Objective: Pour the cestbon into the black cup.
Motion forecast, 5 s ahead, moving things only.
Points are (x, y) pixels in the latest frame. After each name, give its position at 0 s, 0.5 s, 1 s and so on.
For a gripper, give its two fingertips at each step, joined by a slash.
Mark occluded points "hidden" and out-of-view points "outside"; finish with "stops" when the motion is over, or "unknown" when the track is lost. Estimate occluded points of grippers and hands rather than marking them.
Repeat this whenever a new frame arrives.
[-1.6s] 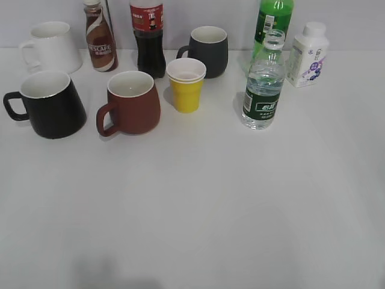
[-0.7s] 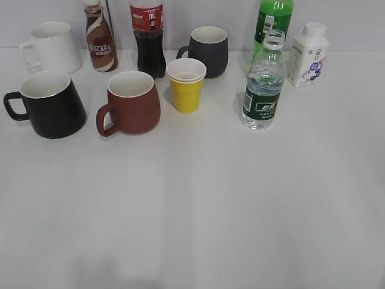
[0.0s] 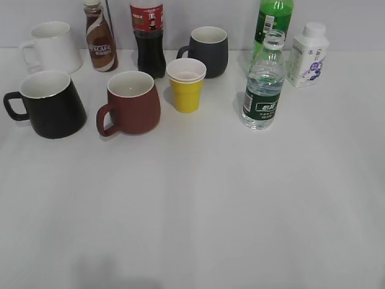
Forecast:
black mug: (49, 104) (49, 104) (49, 104) (48, 104) (48, 104) (51, 102) (54, 91) (40, 57) (21, 27) (17, 26) (16, 23)
robot's left gripper: outside outside outside outside/(12, 138) outside/(13, 103) (13, 99)/(33, 99) (30, 91)/(32, 91) (1, 33)/(3, 33) outside outside outside
robot's right gripper: outside outside outside outside outside outside outside outside (374, 54)/outside (284, 93)/(322, 90) (263, 114)/(300, 106)

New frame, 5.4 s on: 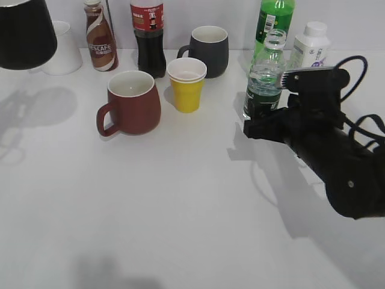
black mug: (18, 28) (20, 35) (101, 81) (164, 125) (172, 127) (172, 129) (168, 121) (158, 101) (81, 45) (46, 60) (52, 90)
clear Cestbon water bottle: (264, 83) (264, 80) (236, 37) (230, 45) (230, 46) (227, 47) (226, 46) (224, 44) (251, 45) (274, 48) (278, 49)
robot's left gripper: outside outside (75, 46)/(77, 47) (149, 97)/(151, 98) (150, 94)/(152, 95) (149, 98)/(151, 99) (149, 98)/(151, 99) (141, 79)/(143, 80) (45, 17)/(47, 18) outside (24, 84)/(26, 84)
robot's right gripper: (253, 105)/(287, 101) (247, 87)/(273, 85) (222, 64)/(246, 44) (223, 65)/(232, 29) (226, 61)/(226, 25) (224, 58)/(221, 23) (224, 57)/(220, 21) (214, 64)/(225, 27) (236, 61)/(262, 46) (261, 63)/(289, 52) (261, 63)/(289, 52)

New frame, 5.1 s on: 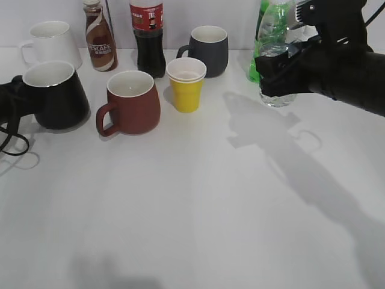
clear Cestbon water bottle: (279, 49) (279, 49) (287, 52) (294, 64) (279, 82) stops
robot's left gripper: (25, 85)/(27, 85) (21, 91)/(30, 91) (13, 103)/(26, 103) outside/(9, 101) outside/(4, 98) outside/(8, 98) outside outside outside stops
robot's right gripper: (261, 63)/(289, 52) (261, 62)/(289, 52) (262, 62)/(290, 52) (277, 80)/(304, 75) (262, 91)/(287, 87) (260, 87)/(290, 83) (278, 31)/(314, 25) (336, 14)/(379, 2) outside outside outside

